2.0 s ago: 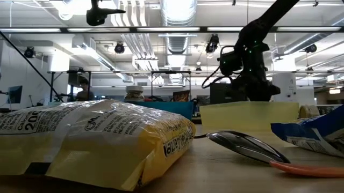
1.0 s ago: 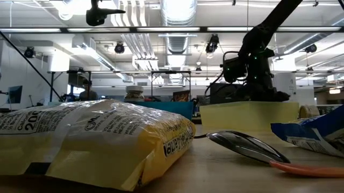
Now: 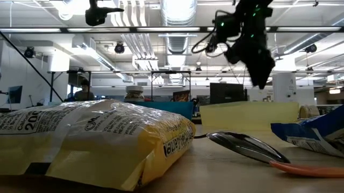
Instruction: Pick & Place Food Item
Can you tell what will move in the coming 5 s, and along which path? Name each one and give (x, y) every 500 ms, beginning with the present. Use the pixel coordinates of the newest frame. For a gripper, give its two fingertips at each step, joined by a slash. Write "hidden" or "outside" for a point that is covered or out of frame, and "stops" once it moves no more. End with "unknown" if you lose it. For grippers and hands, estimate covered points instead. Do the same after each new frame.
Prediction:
spice jar with tan lid: (322, 115) (322, 115) (322, 115) (323, 115) (327, 114) (326, 114) (305, 94) (280, 68) (244, 54) (207, 48) (199, 44)
robot's left gripper: (123, 11)/outside (124, 10)/outside (124, 10)/outside (123, 11)/outside (123, 11)/outside (122, 11)/outside (122, 11)/outside (121, 23)/outside (153, 43)/(165, 12) (164, 43)/(179, 10) (172, 49)/(189, 15)
robot's right gripper: (254, 86)/(260, 90) (296, 77)/(298, 82) (323, 97)/(317, 95) (341, 105)/(328, 103) outside/(337, 111) outside/(341, 119) (331, 119)/(323, 118) (309, 69)/(305, 82) (235, 55)/(238, 64) (205, 47)/(209, 56) (197, 43)/(202, 53)

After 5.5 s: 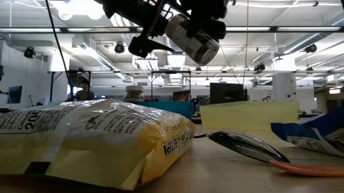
spice jar with tan lid: (192, 40) (189, 39) (185, 39) (179, 28) (164, 56) (158, 71) (155, 81) (154, 86) (154, 90) (153, 97) (155, 101)
robot's left gripper: (174, 50)/(191, 17) (175, 52)/(190, 20) (177, 48)/(188, 23) (173, 37)/(181, 12) (159, 61)/(168, 42) (151, 67)/(160, 58) (151, 80)/(157, 76) (151, 87)/(155, 84) (152, 92)/(155, 90) (152, 98)/(154, 97) (155, 101)/(156, 100)
robot's right gripper: (190, 37)/(195, 49) (183, 34)/(189, 47) (182, 33)/(188, 46) (190, 21)/(198, 40) (225, 9)/(232, 27) (234, 7)/(241, 22) (240, 13)/(247, 25) (239, 15)/(245, 26) stops

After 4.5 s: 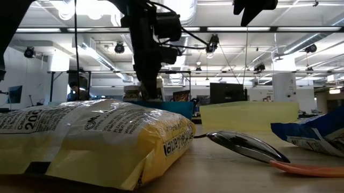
spice jar with tan lid: (153, 97) (155, 101) (156, 102) stops
robot's left gripper: (152, 98)/(154, 97) (155, 101)/(156, 100) (154, 102)/(155, 99) (156, 96)/(158, 93) (150, 89)/(150, 87) (154, 63)/(156, 58) (133, 36)/(141, 22) (89, 35)/(107, 17) (60, 20)/(87, 0) (20, 40)/(56, 40) outside/(26, 83)
robot's right gripper: (237, 15)/(243, 26) (237, 15)/(243, 26) (237, 15)/(243, 26) (237, 15)/(243, 26) (237, 15)/(242, 26) (235, 16)/(241, 26) (225, 11)/(234, 23) (226, 11)/(231, 19) (252, 1)/(254, 13) (256, 17)/(258, 30) (256, 10)/(258, 24)

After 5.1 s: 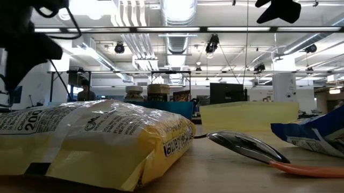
robot's left gripper: outside/(10, 90) outside outside outside outside outside outside outside outside/(25, 129) (13, 131)/(40, 129) (20, 133)/(34, 133)

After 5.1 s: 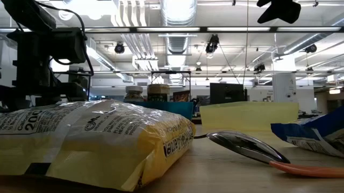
gold spoon with green handle: hidden hidden hidden hidden hidden (128, 38) (153, 4) hidden hidden hidden hidden
robot's left gripper: (20, 134)/(34, 133) (18, 134)/(33, 132) (23, 135)/(31, 134) (36, 129)/(37, 129) (59, 103)/(59, 103) (138, 35)/(138, 34) (156, 1)/(156, 0) outside outside stops
robot's right gripper: (258, 7)/(259, 22) (259, 7)/(259, 22) (260, 7)/(259, 22) (260, 7)/(259, 22) (258, 8)/(259, 23) outside/(224, 11) outside/(189, 6) outside/(171, 12) outside/(168, 17) outside/(166, 9) outside

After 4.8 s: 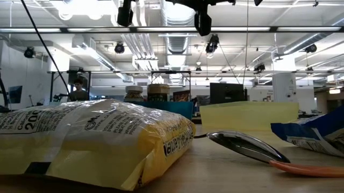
gold spoon with green handle: hidden (173, 1) (182, 1) (201, 34) (220, 67) (227, 90) (230, 102) hidden hidden hidden hidden
robot's left gripper: outside outside outside outside outside outside outside outside outside (140, 4)/outside (115, 49)/(130, 27)
robot's right gripper: outside/(165, 1) outside outside (205, 26)/(205, 26) (232, 73)/(232, 73) (231, 95)/(231, 95) (241, 108)/(241, 108) (248, 123)/(248, 123) (246, 126)/(247, 126) (242, 122)/(250, 122) (240, 94)/(251, 97)

